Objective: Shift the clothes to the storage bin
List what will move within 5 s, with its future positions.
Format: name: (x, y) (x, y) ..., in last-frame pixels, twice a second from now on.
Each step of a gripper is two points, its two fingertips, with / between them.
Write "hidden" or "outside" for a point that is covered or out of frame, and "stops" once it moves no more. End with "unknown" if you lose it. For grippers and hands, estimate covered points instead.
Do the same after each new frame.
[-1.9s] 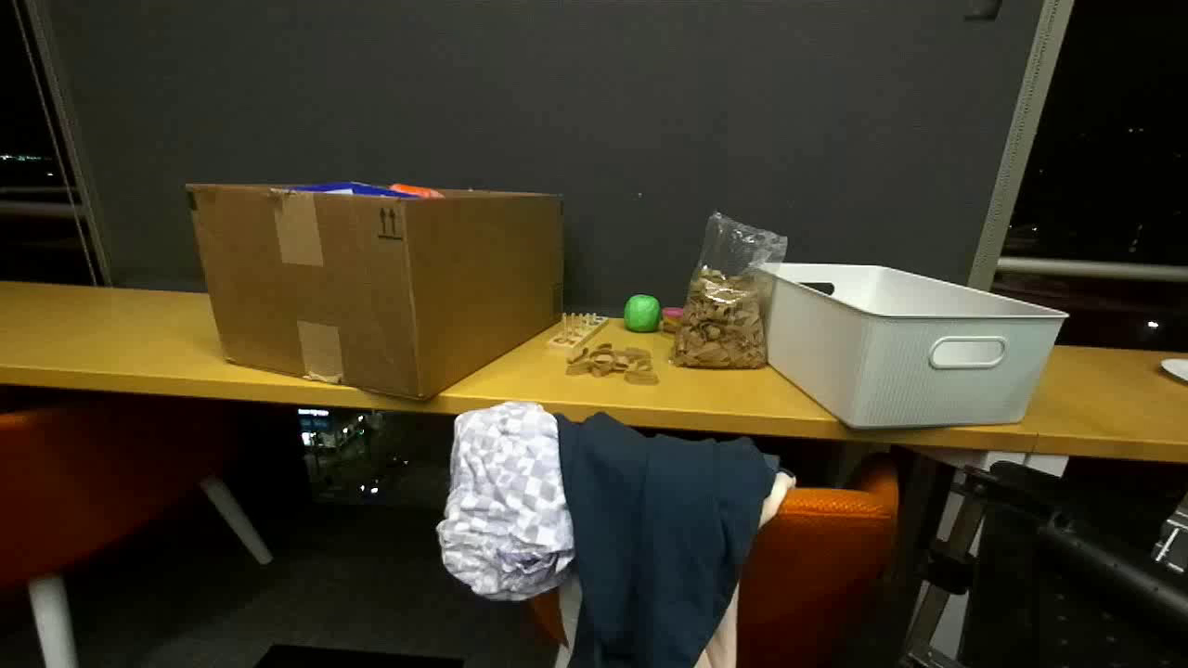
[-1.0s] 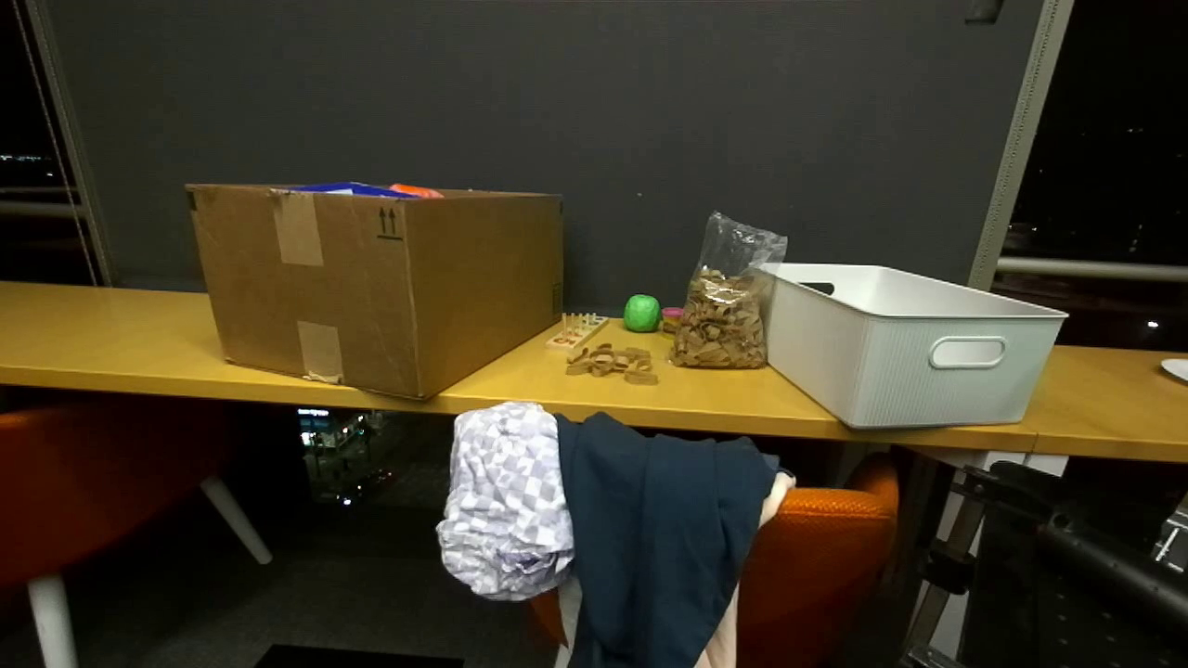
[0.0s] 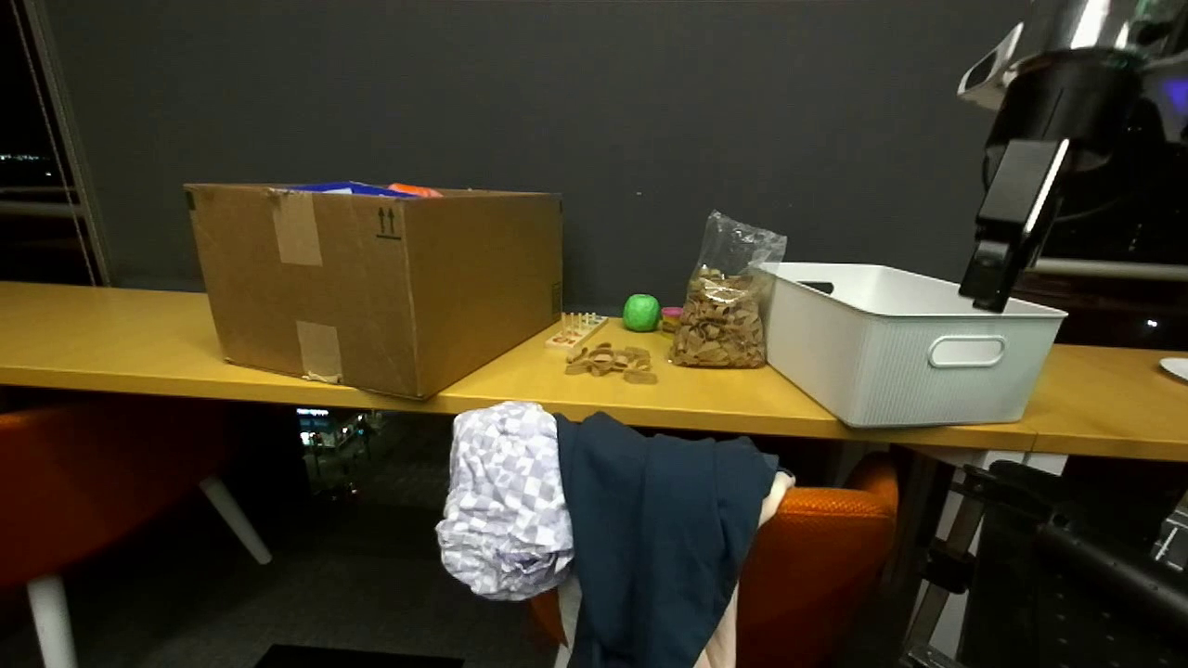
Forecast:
dark blue cloth: (661, 534) (661, 534) (661, 534) (661, 536) (660, 534) (658, 532) (657, 529) (654, 462) (688, 293) (773, 186) (900, 201)
peach cloth: (720, 566) (720, 566) (720, 566) (720, 566) (722, 562) (724, 556) (726, 551) (732, 449) (759, 311) (837, 205) (971, 206)
gripper: (987, 310)/(977, 300) (919, 429)/(918, 435) (830, 449)/(817, 459) (740, 452)/(716, 462) (713, 477)/(695, 485) (704, 468)/(697, 471) (698, 452)/(691, 454) (677, 331)/(670, 330) (733, 171)/(726, 167) (823, 59)/(817, 53) (971, 76)/(964, 73)

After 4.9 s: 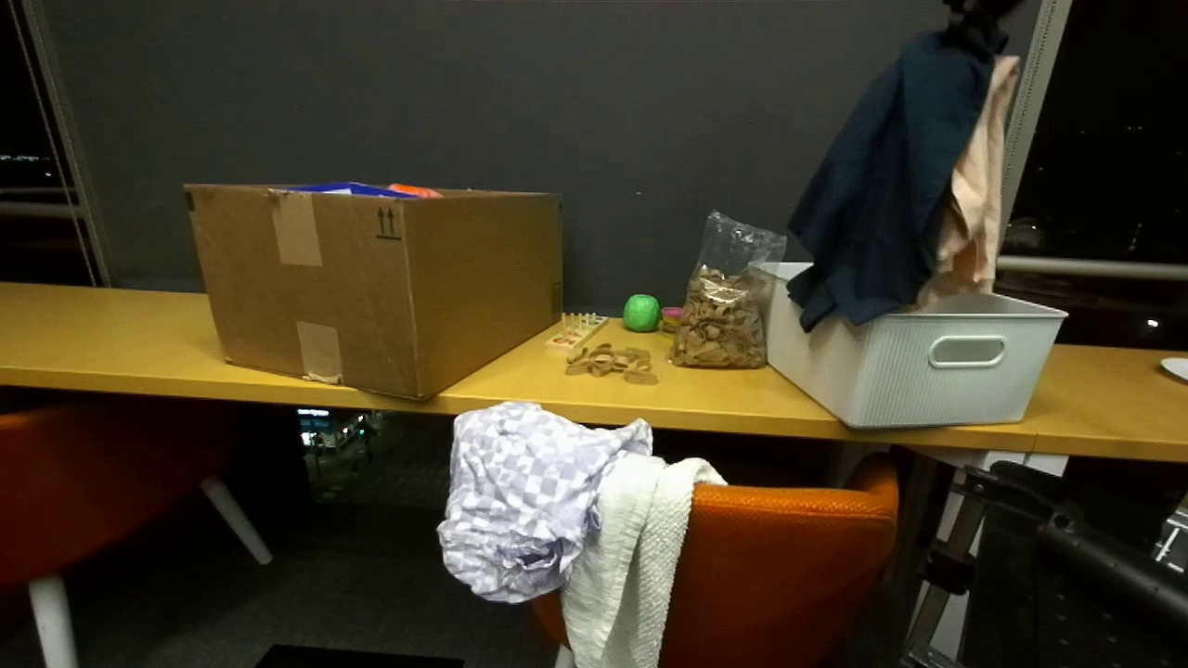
dark blue cloth: (889, 189) (965, 274) (969, 317) (936, 335) (902, 353) stops
peach cloth: (962, 195) (1024, 278) (1015, 321) (973, 328) (930, 336) stops
gripper: (955, 62)/(948, 58) (1007, 202)/(998, 203) (990, 265)/(982, 269) (942, 246)/(933, 251) (918, 229)/(890, 243) (893, 178)/(848, 185) (855, 224)/(803, 203) (784, 351)/(721, 327) (736, 437)/(670, 425) (673, 462)/(606, 454) (616, 454)/(547, 440)

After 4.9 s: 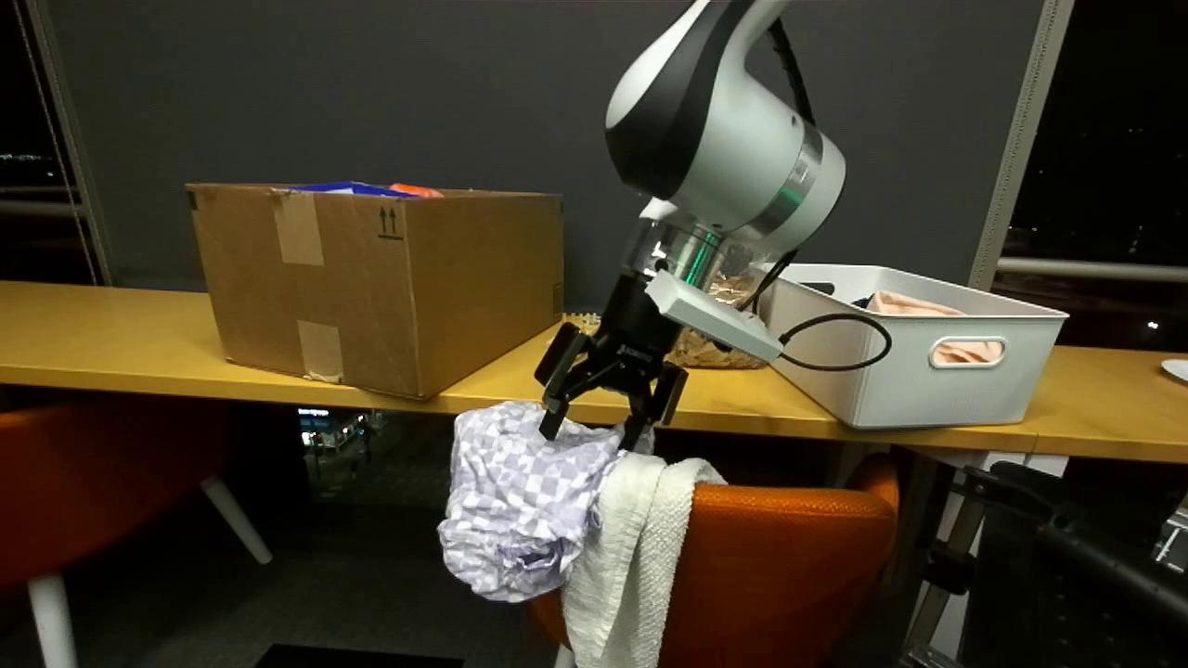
lilac checkered garment: (527, 497) (527, 497) (526, 497) (519, 470) (531, 356) (619, 231) (782, 180) (900, 195) (956, 224) (916, 260) (916, 310)
white towel: (629, 560) (629, 560) (627, 559) (598, 537) (579, 423) (661, 263) (843, 194) (964, 207) (1015, 243) (972, 286) (977, 324)
gripper: (618, 451)/(549, 437) (610, 472)/(547, 461) (580, 461)/(553, 456) (551, 440)/(545, 439) (548, 281)/(543, 278) (650, 123)/(646, 120) (834, 63)/(830, 60) (1019, 66)/(1014, 65) (978, 135)/(973, 135) (943, 206)/(938, 206) (970, 281)/(966, 282)

